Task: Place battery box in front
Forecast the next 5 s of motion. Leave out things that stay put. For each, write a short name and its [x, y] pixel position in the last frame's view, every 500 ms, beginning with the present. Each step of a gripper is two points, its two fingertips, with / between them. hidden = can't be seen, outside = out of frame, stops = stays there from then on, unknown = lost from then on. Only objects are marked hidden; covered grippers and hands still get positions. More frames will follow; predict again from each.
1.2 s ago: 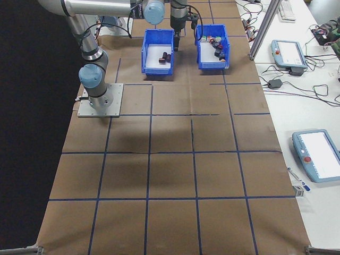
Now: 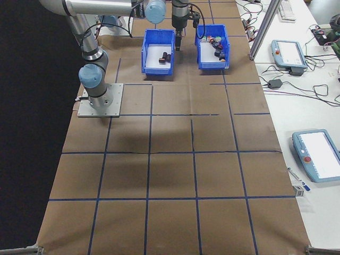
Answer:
blue bin with dark cylindrical parts: [158, 52] [158, 52] [158, 52] [158, 52] [158, 52] [159, 53] [160, 53] [161, 54] [162, 47] [165, 40] [176, 31]
blue bin with colored buttons: [212, 47] [212, 47] [212, 47] [212, 47] [212, 47] [212, 47] [212, 47] [212, 47] [217, 44] [223, 45] [233, 61]
left gripper: outside outside outside [145, 23]/[157, 27] [137, 35]/[151, 37] [139, 38]/[150, 39] [142, 41]/[149, 41] [146, 43]/[149, 43] [147, 37]/[150, 37] [150, 29]/[153, 29] [161, 20]/[163, 20]
right gripper: [177, 50]/[179, 43] [182, 42]/[188, 38] [186, 33]/[198, 33] [189, 27]/[205, 29] [189, 28]/[205, 28] [190, 31]/[204, 31] [190, 36]/[203, 35] [191, 40]/[202, 40] [198, 37]/[204, 37] [206, 36]/[208, 36] [215, 51]/[217, 51]

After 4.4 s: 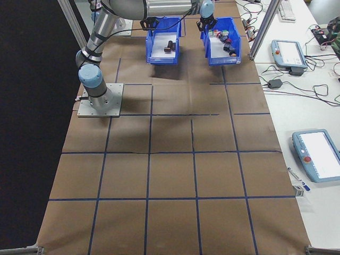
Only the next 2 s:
blue bin with dark cylindrical parts: [163, 41] [174, 33] [185, 26] [197, 34] [208, 42]
blue bin with colored buttons: [222, 42] [231, 58] [239, 74] [220, 83] [201, 92]
left gripper: [148, 31]/[151, 31] [159, 21]/[161, 21] [169, 13]/[172, 13] [181, 21]/[183, 21] [192, 29]/[195, 29]
right gripper: [204, 33]/[207, 33] [213, 48]/[215, 48] [220, 63]/[222, 63] [201, 70]/[204, 70] [183, 78]/[186, 78]

